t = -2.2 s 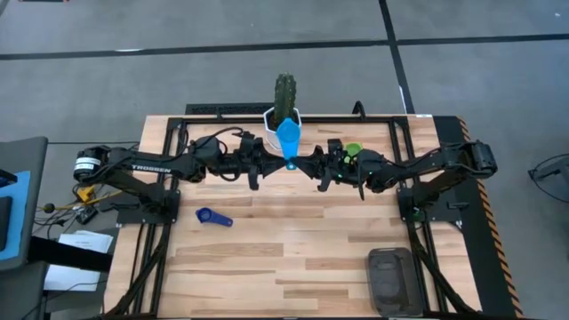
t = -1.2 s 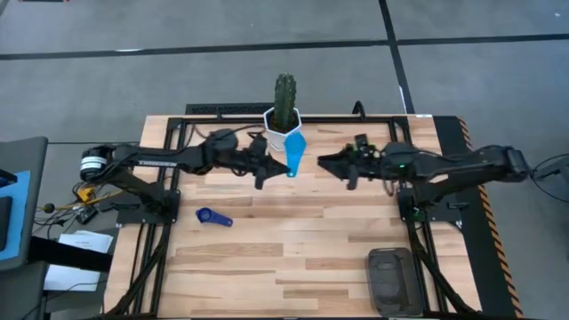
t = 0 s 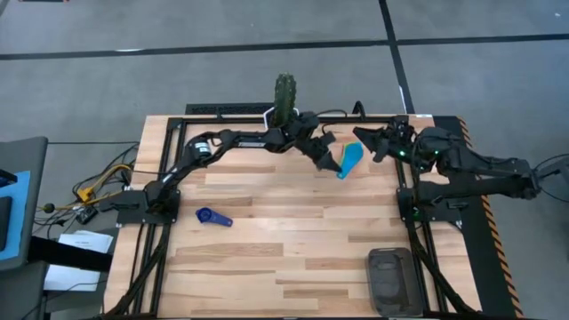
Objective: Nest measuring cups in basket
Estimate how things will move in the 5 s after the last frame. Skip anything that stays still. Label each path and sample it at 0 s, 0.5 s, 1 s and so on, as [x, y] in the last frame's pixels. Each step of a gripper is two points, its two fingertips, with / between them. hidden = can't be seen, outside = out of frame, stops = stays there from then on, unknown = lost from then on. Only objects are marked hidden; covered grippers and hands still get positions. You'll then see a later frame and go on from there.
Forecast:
robot's left gripper: [343, 170]/[343, 170] [341, 166]/[341, 166] [345, 165]/[345, 165] [346, 164]/[346, 164] [346, 164]/[346, 164] [346, 164]/[346, 164] [346, 165]/[346, 165] [347, 163]/[347, 164] [348, 164]/[348, 166] [332, 156]/[332, 161] [316, 141]/[317, 148]
robot's right gripper: [354, 129]/[355, 128] [357, 122]/[359, 121] [362, 143]/[367, 142] [363, 145]/[371, 143] [362, 143]/[366, 143] [359, 143]/[361, 143] [359, 143]/[360, 143] [363, 145]/[364, 145] [359, 150]/[359, 150] [365, 150]/[365, 150] [359, 149]/[359, 149]

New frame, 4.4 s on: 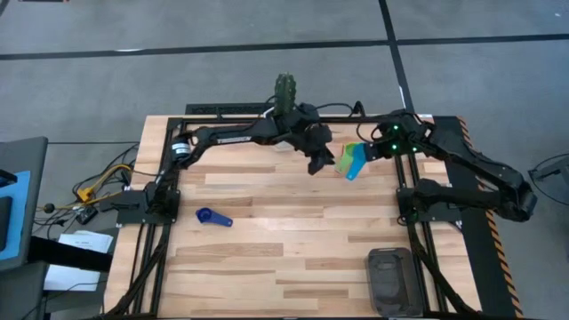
robot's left gripper: [336, 158]/[336, 163] [319, 144]/[321, 150] [313, 142]/[314, 148] [312, 143]/[314, 149] [303, 141]/[305, 146] [274, 156]/[279, 160] [235, 197]/[241, 197] [222, 223]/[228, 222] [215, 232]/[221, 233] [205, 232]/[210, 235] [195, 213]/[198, 216]
robot's right gripper: [364, 151]/[364, 151] [359, 149]/[360, 149] [358, 148]/[359, 148] [356, 149]/[362, 148] [360, 140]/[367, 139] [358, 143]/[364, 142] [349, 145]/[354, 143] [345, 147]/[350, 146] [309, 177]/[312, 171] [279, 204]/[281, 199] [241, 204]/[245, 198]

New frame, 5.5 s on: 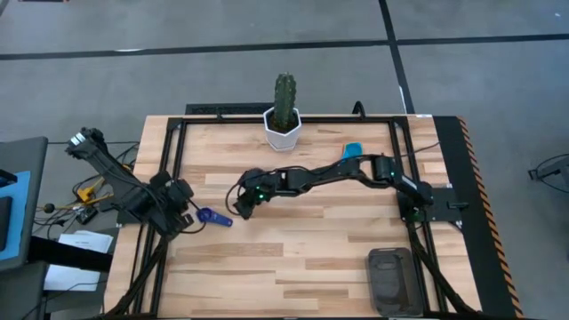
dark blue measuring cup: [212, 217] [212, 217] [212, 217] [211, 218] [210, 219] [208, 221] [204, 222] hidden [226, 224] stops
robot's left gripper: [188, 197]/[190, 202] [181, 197]/[184, 201] [182, 197]/[184, 201] [187, 198]/[190, 202] [188, 199]/[191, 204] [212, 203]/[215, 208] [217, 201]/[224, 211] [222, 208]/[227, 220] [235, 216]/[238, 224] [221, 208]/[230, 211] [215, 208]/[232, 212]
robot's right gripper: [233, 207]/[237, 201] [220, 227]/[222, 213] [220, 226]/[222, 206] [227, 224]/[231, 207] [225, 207]/[230, 191] [243, 169]/[249, 154] [248, 164]/[254, 149] [249, 168]/[255, 154] [249, 168]/[255, 153] [250, 165]/[256, 151] [253, 161]/[259, 148]

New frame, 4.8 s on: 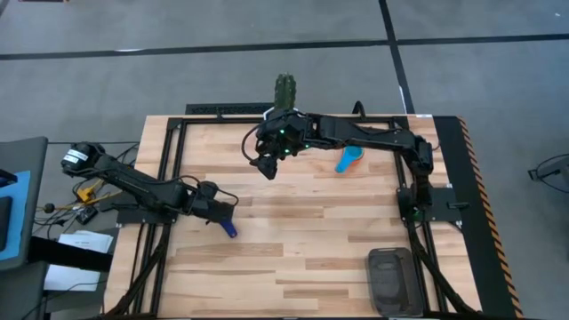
dark blue measuring cup: [226, 223] [226, 223] [224, 230] [223, 228] [227, 231] [232, 236] [238, 241] [240, 242] [240, 243] [240, 243] [239, 237]
robot's left gripper: [216, 208]/[230, 211] [213, 210]/[231, 215] [218, 213]/[226, 216] [222, 206]/[229, 208] [210, 211]/[217, 213] [223, 228]/[227, 229] [224, 246]/[224, 248] [243, 244]/[242, 252] [248, 250]/[244, 268] [250, 247]/[246, 260] [244, 250]/[244, 253]
robot's right gripper: [251, 164]/[257, 150] [254, 160]/[260, 147] [262, 155]/[268, 142] [271, 145]/[277, 133] [262, 196]/[268, 186] [258, 219]/[267, 214] [254, 256]/[262, 248] [257, 267]/[266, 260] [272, 258]/[278, 250] stops

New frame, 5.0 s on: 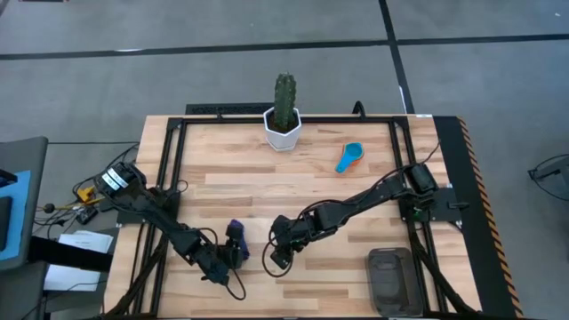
dark blue measuring cup: [239, 237] [224, 232] [234, 204] [249, 209] [264, 214] [279, 223] [283, 220] [286, 219] [284, 198] [275, 171] [261, 169]
robot's left gripper: [244, 250]/[244, 253] [240, 249]/[240, 249] [251, 219]/[251, 219] [254, 209]/[254, 209] [275, 229]/[275, 229] [288, 242]/[288, 242] [294, 239]/[294, 239] [296, 236]/[296, 236] [285, 207]/[285, 210] [260, 186]/[269, 195] [259, 176]/[268, 185]
robot's right gripper: [276, 259]/[282, 251] [271, 243]/[277, 236] [269, 200]/[275, 194] [265, 193]/[271, 184] [261, 195]/[263, 182] [283, 217]/[280, 207] [283, 217]/[281, 209] [285, 216]/[284, 214] [278, 199]/[278, 198] [268, 160]/[270, 161] [259, 158]/[260, 159]

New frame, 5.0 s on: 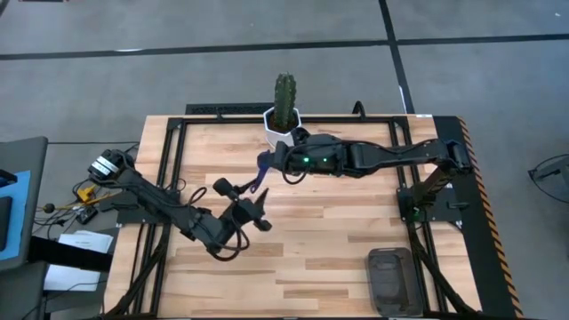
dark blue measuring cup: [261, 169] [261, 168] [263, 167] [254, 156] [269, 160] [284, 163] [288, 150] [291, 140] [296, 144] [320, 151] [351, 152]
robot's left gripper: [259, 176]/[268, 185] [259, 177]/[260, 177] [260, 176]/[260, 176] [253, 169]/[253, 169] [272, 182]/[272, 182] [276, 173]/[276, 173] [275, 151]/[275, 151] [287, 150]/[287, 150] [286, 149]/[286, 149] [279, 141]/[281, 143] [275, 130]/[279, 133]
robot's right gripper: [259, 158]/[260, 159] [258, 159]/[259, 160] [256, 163]/[260, 162] [278, 146]/[284, 136] [295, 178]/[302, 164] [297, 159]/[306, 152] [293, 134]/[298, 131] [299, 130]/[299, 129] [303, 135]/[303, 135] [332, 141]/[332, 141] [361, 143]/[361, 143]

